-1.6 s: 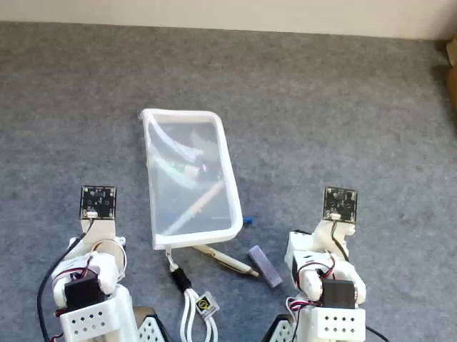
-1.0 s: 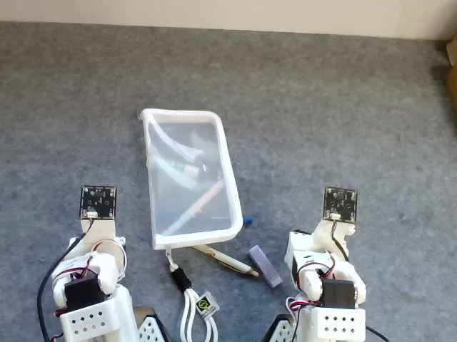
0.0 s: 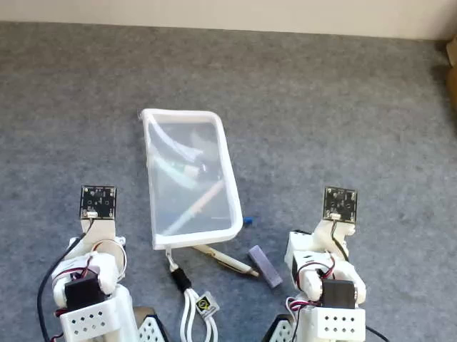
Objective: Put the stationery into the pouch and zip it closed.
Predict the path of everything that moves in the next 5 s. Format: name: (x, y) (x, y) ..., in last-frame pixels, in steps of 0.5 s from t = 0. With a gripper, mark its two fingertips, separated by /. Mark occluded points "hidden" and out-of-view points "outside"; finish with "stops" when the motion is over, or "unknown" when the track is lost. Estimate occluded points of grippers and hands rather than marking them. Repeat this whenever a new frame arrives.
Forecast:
right gripper: (293, 232)/(299, 232) (293, 232)/(299, 232) (293, 232)/(299, 232) (293, 226)/(299, 224) (296, 200)/(301, 197) (255, 209)/(268, 204) (211, 233)/(226, 223) (176, 269)/(194, 256) (176, 279)/(195, 266) (176, 286)/(195, 273) (177, 286)/(193, 274)

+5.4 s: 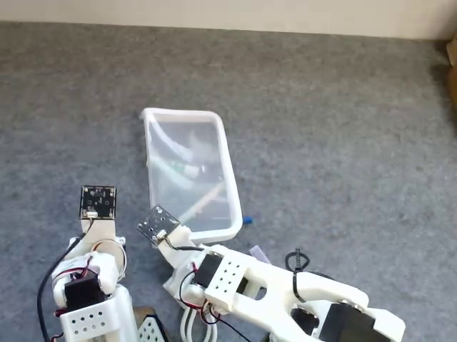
translucent zip pouch: (191, 178) (189, 182) (193, 175) (197, 167) (195, 164) (193, 161) (193, 161) (190, 158) (179, 155) (174, 155) (175, 157)
pastel pink and blue pen: (192, 209) (193, 213) (192, 207) (183, 200) stops
left gripper: (113, 241)/(120, 241) (113, 241)/(120, 241) (113, 241)/(120, 241) (113, 241)/(120, 241) (106, 223)/(113, 224) (116, 212)/(158, 222) (117, 206)/(164, 218) (121, 201)/(161, 208) (128, 199)/(136, 200) stops
right gripper: (179, 283)/(186, 276) (184, 284)/(191, 278) (179, 256)/(186, 250) (186, 237)/(193, 230) (179, 229)/(186, 222) (174, 223)/(181, 217) (173, 223)/(180, 216) (173, 222)/(180, 216) (180, 222)/(188, 216) (204, 209)/(212, 203) (226, 206)/(234, 201)

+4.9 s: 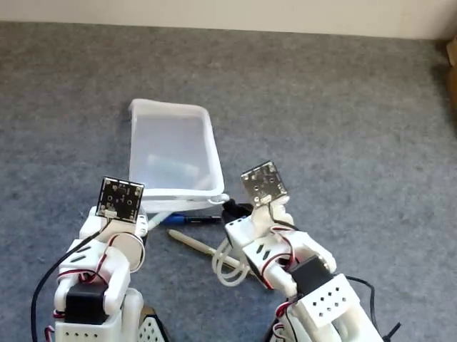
translucent zip pouch: (175, 157) (176, 158) (178, 158) (183, 156) (182, 164) (175, 164) (167, 163) (154, 163) (148, 162) stops
left gripper: (131, 200)/(136, 202) (130, 200)/(136, 202) (131, 200)/(136, 201) (134, 198)/(140, 200) (130, 195)/(136, 196) (118, 184)/(125, 185) (105, 171)/(113, 172) (96, 161)/(102, 162) (90, 160)/(96, 161) stops
right gripper: (224, 207)/(232, 202) (233, 205)/(241, 200) (240, 204)/(248, 199) (242, 206)/(250, 202) (244, 211)/(263, 202) (245, 212)/(267, 202) (246, 212)/(269, 202) (256, 209)/(278, 200) (251, 241)/(276, 231) (244, 265)/(268, 252) (247, 268)/(270, 255)

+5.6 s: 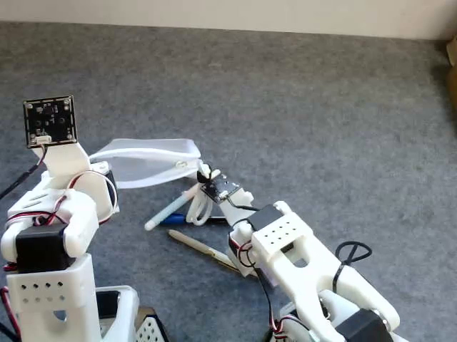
translucent zip pouch: (147, 162) (147, 162) (147, 162) (147, 162) (147, 162) (148, 162) (148, 162) (148, 163) (150, 162) (149, 162) (126, 160)
purple eraser: (265, 266) (261, 254) (256, 242) (252, 229) (212, 208) (171, 187) (146, 157) (146, 159) hidden hidden hidden
left gripper: (89, 160)/(95, 161) (89, 161)/(95, 161) (89, 161)/(95, 161) (89, 161)/(96, 162) (90, 161)/(96, 161) (90, 160)/(97, 161) (91, 160)/(98, 161) (92, 160)/(98, 161) (94, 160)/(100, 161) (93, 160)/(99, 161) (71, 163)/(77, 163)
right gripper: (251, 271)/(273, 259) (247, 255)/(267, 244) (242, 239)/(260, 230) (238, 224)/(253, 216) (197, 205)/(213, 194) (156, 187)/(172, 171) (132, 157)/(148, 142) (133, 159)/(147, 145) (136, 162)/(159, 139) (143, 165)/(168, 139) (163, 190)/(189, 167)

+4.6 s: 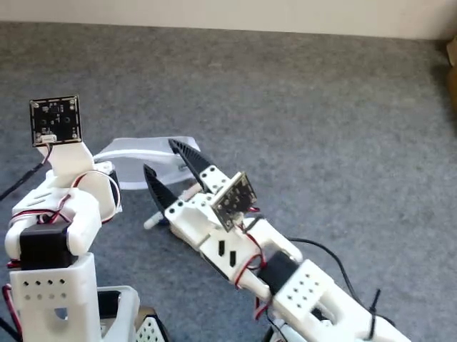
translucent zip pouch: (149, 162) (121, 159) (99, 157) (99, 157) (99, 157) (99, 157) (99, 157) (112, 156) (131, 155) (135, 155) (140, 156)
beige pen: (212, 255) (212, 255) (212, 255) hidden hidden (208, 259) (211, 266) (203, 262) (187, 245) (176, 218) (165, 190)
left gripper: (92, 160)/(99, 161) (66, 164)/(72, 163) (44, 167)/(51, 165) (44, 167)/(51, 165) (44, 167)/(51, 165) (44, 167)/(51, 165) (44, 167)/(51, 165) (57, 164)/(64, 162) (75, 160)/(81, 160) (79, 160)/(85, 159) (83, 159)/(89, 158)
right gripper: (144, 165)/(170, 140) (168, 197)/(194, 174) (187, 225)/(213, 205) (189, 241)/(213, 222) (191, 254)/(213, 236) (194, 254)/(207, 244) (192, 254)/(200, 247) (179, 246)/(188, 238) (165, 230)/(176, 220) (161, 206)/(176, 195) (157, 182)/(176, 169)

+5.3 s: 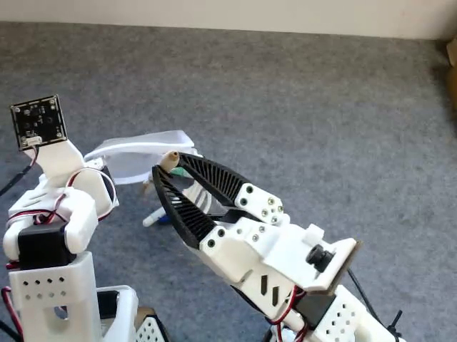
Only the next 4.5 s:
translucent zip pouch: (143, 156) (143, 156) (143, 156) (143, 157) (143, 157) (135, 157) (115, 155) (106, 155) (101, 155) (98, 154)
beige pen: (159, 173) (154, 155) (150, 144) (149, 156) (148, 165) (138, 163) (117, 161) (104, 161) (97, 161) (90, 158)
left gripper: (85, 159)/(91, 158) (85, 159)/(91, 158) (85, 159)/(91, 158) (85, 159)/(91, 158) (85, 159)/(91, 158) (78, 160)/(84, 159) (60, 162)/(66, 160) (52, 163)/(59, 161) (48, 164)/(54, 162) (45, 165)/(51, 163)
right gripper: (155, 167)/(176, 154) (149, 147)/(167, 136) (144, 135)/(160, 124) (145, 153)/(163, 136) (145, 167)/(165, 146) (145, 183)/(166, 161) (147, 221)/(169, 199) (158, 236)/(180, 215) (174, 232)/(195, 212) (181, 223)/(193, 210)

